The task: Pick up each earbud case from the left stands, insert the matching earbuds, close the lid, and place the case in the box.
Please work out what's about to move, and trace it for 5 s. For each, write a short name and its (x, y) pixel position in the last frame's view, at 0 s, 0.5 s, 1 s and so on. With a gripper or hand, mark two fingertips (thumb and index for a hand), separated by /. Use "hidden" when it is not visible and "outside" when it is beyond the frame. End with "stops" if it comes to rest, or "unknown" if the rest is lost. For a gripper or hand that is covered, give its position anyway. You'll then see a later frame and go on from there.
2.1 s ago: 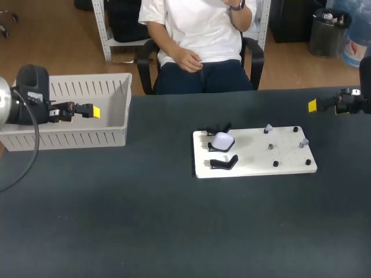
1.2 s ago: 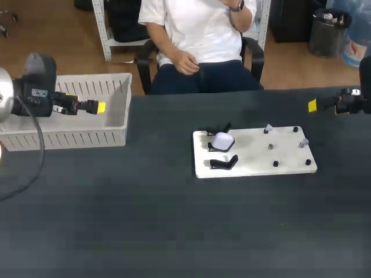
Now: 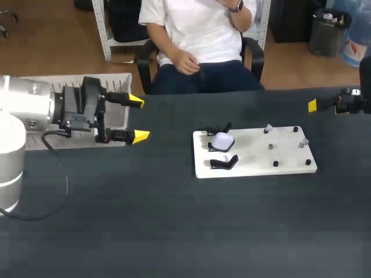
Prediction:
robot's left gripper: (143, 104)/(147, 133) (169, 123)/(173, 151) (174, 121)/(177, 148) (178, 125)/(182, 151) (195, 126)/(199, 152) (207, 131)/(211, 156) (214, 131)/(218, 154) (215, 132)/(219, 153) (218, 136)/(221, 150) (220, 137)/(221, 149) (223, 139)/(224, 149)

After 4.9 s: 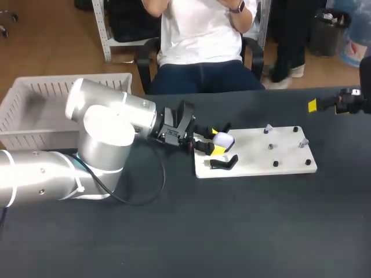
lavender earbud case: (223, 141) (223, 141) (223, 140) (225, 127) (232, 114) (246, 110) (252, 113) (254, 114) (253, 114) (240, 108) (237, 109)
hand on the left: outside outside outside outside (190, 67)/(187, 75) (194, 62)/(195, 68) stops
robot's left gripper: (222, 139)/(224, 150) (223, 139)/(225, 148) (224, 141)/(225, 147) (223, 133)/(222, 139) (233, 114)/(233, 121) (248, 109)/(248, 116) (255, 114)/(255, 121) (256, 117)/(256, 125) (256, 117)/(256, 124) (244, 111)/(245, 117) (235, 110)/(235, 116)
robot's right gripper: (312, 109)/(337, 111) (312, 109)/(337, 111) (312, 109)/(337, 111) (312, 109)/(337, 111) (296, 119)/(320, 118) (273, 126)/(296, 125) (263, 123)/(284, 121) (263, 121)/(283, 119) (271, 117)/(292, 115) (286, 124)/(310, 120) (295, 132)/(322, 126)

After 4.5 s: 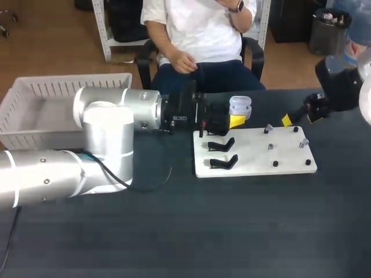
lavender earbud: (304, 142) (304, 142) (304, 142) (304, 142) (304, 142) (304, 142) hidden hidden hidden (307, 126) (306, 119)
robot's left gripper: (244, 111)/(245, 117) (235, 110)/(235, 116) stops
robot's right gripper: (286, 124)/(310, 120) (295, 132)/(322, 126) (295, 134)/(324, 127) (298, 140)/(327, 129) (296, 151)/(325, 138) (301, 149)/(318, 141) (302, 148)/(314, 142) (302, 147)/(313, 142) (305, 146)/(309, 144) (304, 135)/(309, 134) (301, 120)/(307, 119)

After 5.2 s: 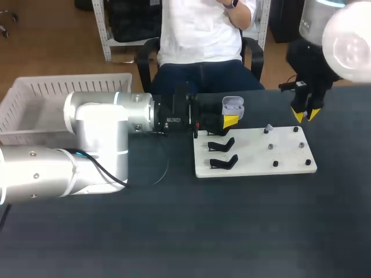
lavender earbud: (305, 115) (299, 110) (295, 108) (296, 110) (291, 109) (270, 102) (254, 101) (246, 104) (243, 106) stops
robot's right gripper: (301, 120)/(308, 118) (299, 119)/(306, 118) (293, 111)/(300, 112) (296, 114)/(302, 117) (291, 112)/(297, 115) (267, 104)/(274, 106) (252, 104)/(259, 105) (244, 107)/(250, 109) stops

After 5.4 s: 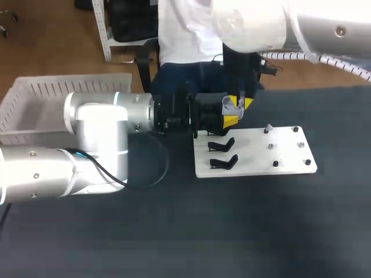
robot's right gripper: (241, 106)/(247, 107) (239, 105)/(246, 106) (238, 106)/(244, 107) (239, 108)/(245, 109) (239, 109)/(245, 111) (239, 109)/(245, 110) (237, 108)/(243, 110) (236, 108)/(243, 110) (233, 105)/(244, 108) (231, 96)/(263, 102) (237, 100)/(276, 106)

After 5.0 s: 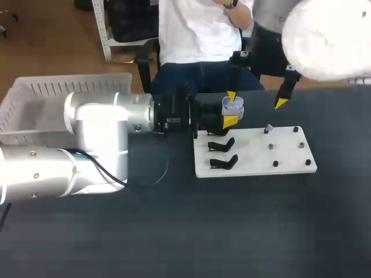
robot's right gripper: (237, 100)/(276, 106) (253, 100)/(292, 105) (266, 102)/(301, 108) (264, 115)/(295, 124) (259, 122)/(289, 131) (262, 127)/(281, 133) (263, 127)/(278, 132) (264, 130)/(278, 135) (266, 130)/(275, 134) stops

